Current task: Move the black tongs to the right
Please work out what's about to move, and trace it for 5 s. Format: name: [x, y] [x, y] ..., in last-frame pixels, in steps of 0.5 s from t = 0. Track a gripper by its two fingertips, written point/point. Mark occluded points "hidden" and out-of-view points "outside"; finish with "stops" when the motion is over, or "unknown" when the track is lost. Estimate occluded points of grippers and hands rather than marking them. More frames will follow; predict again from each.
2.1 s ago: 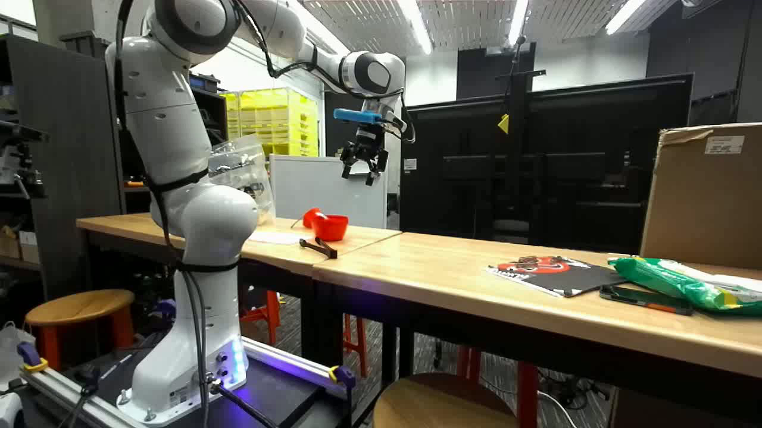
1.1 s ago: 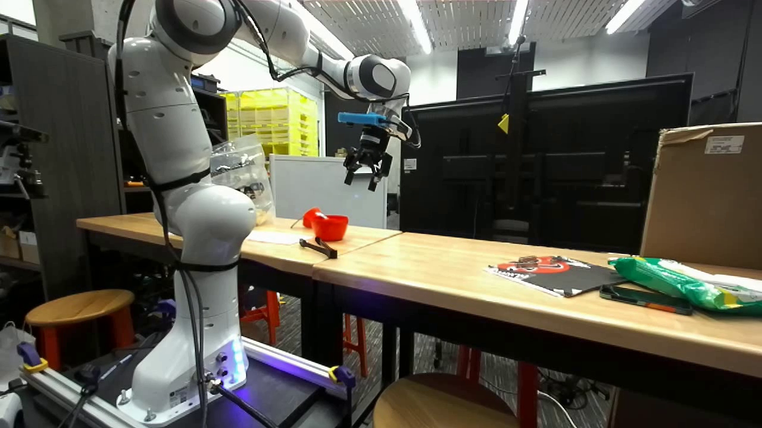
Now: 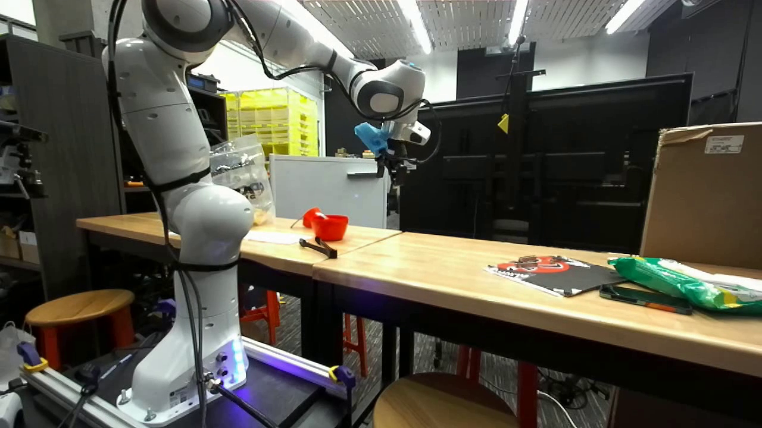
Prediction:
gripper: [391, 193]/[379, 178] [390, 206]/[378, 192] [377, 212]/[362, 201] [359, 213]/[343, 203] [359, 214]/[342, 204] [358, 216]/[339, 207] [355, 212]/[328, 207] [350, 218]/[322, 219] [354, 211]/[329, 217] [345, 207]/[319, 211] [336, 221]/[308, 224]

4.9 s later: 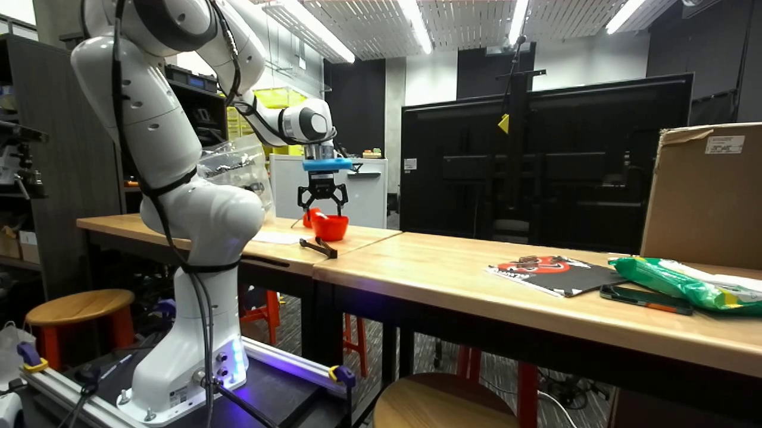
gripper: [338, 217]/[311, 220] [328, 230]/[301, 232] [325, 236]/[298, 237] [323, 239]/[297, 240] [321, 242]/[295, 243] [321, 244]/[295, 244] [319, 243]/[294, 244] [319, 243]/[293, 244] [316, 247]/[293, 247] [309, 250]/[301, 250] [306, 249]/[305, 249]

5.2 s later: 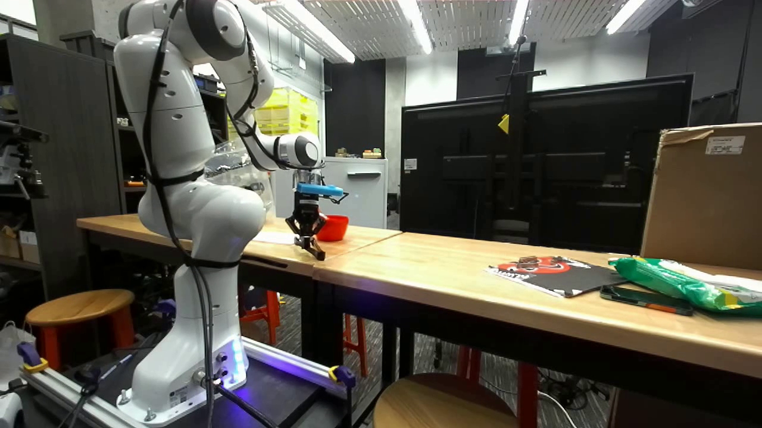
black tongs: [311, 248] [316, 241] [324, 235] [333, 230] [347, 226] [360, 220] [374, 216] [386, 215] [393, 218] [399, 225] [403, 229]
gripper: [307, 248]/[306, 249] [312, 242]/[311, 242] [318, 235]/[316, 235] [329, 230]/[328, 230] [343, 226]/[342, 226] [355, 218]/[353, 218] [370, 214]/[368, 214] [381, 213]/[380, 213] [389, 216]/[387, 217] [394, 224]/[393, 224] [398, 228]/[397, 228]

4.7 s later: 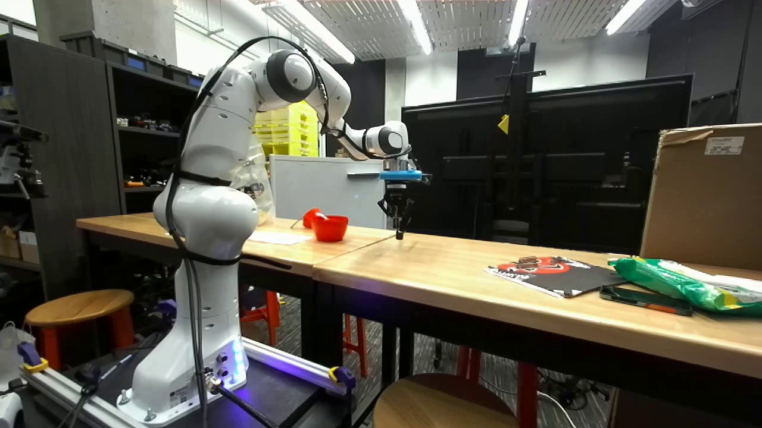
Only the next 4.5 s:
black tongs: [401, 228] [405, 230] [408, 240] stops
gripper: [396, 227]/[395, 227] [400, 228]/[399, 228] [405, 228]/[397, 228] [411, 226]/[392, 226] [403, 223]/[379, 222] [381, 213]/[356, 213] [362, 221]/[335, 221] [352, 229]/[325, 231] [345, 227]/[318, 230] [343, 226]/[315, 229]

